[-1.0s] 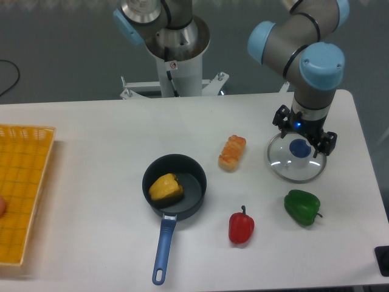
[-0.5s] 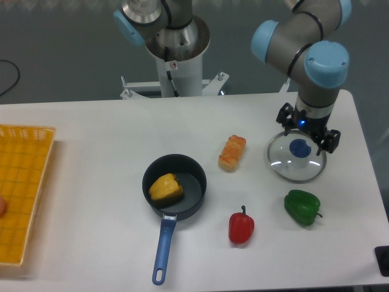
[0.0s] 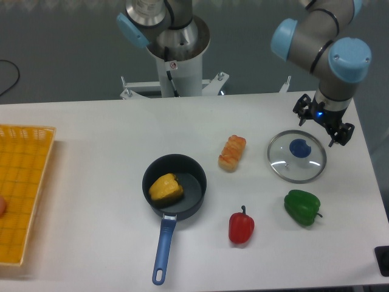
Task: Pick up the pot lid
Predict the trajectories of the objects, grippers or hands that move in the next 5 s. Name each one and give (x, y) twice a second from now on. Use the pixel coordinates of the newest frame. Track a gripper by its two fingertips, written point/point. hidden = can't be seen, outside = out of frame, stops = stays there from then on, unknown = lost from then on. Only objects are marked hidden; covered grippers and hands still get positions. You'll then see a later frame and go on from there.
gripper: (331, 143)/(304, 124) (318, 151)/(293, 131) (300, 151)/(278, 131) (305, 153)/(282, 133) (309, 157)/(286, 138) (308, 158)/(285, 139) (309, 159)/(286, 140) (308, 159)/(286, 141) (306, 158)/(289, 144) (306, 158)/(290, 144) (310, 155)/(293, 141)

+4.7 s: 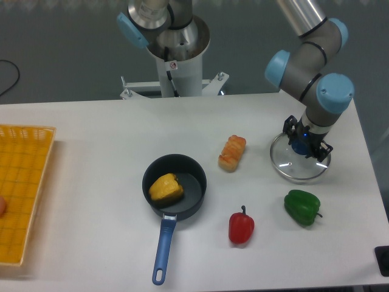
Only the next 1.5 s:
glass pot lid with blue knob: (300, 155) (300, 148) (300, 141) (300, 136)
gripper: (308, 157)/(291, 144) (310, 153)/(293, 140) (308, 143)/(292, 129) (308, 137)/(291, 123)

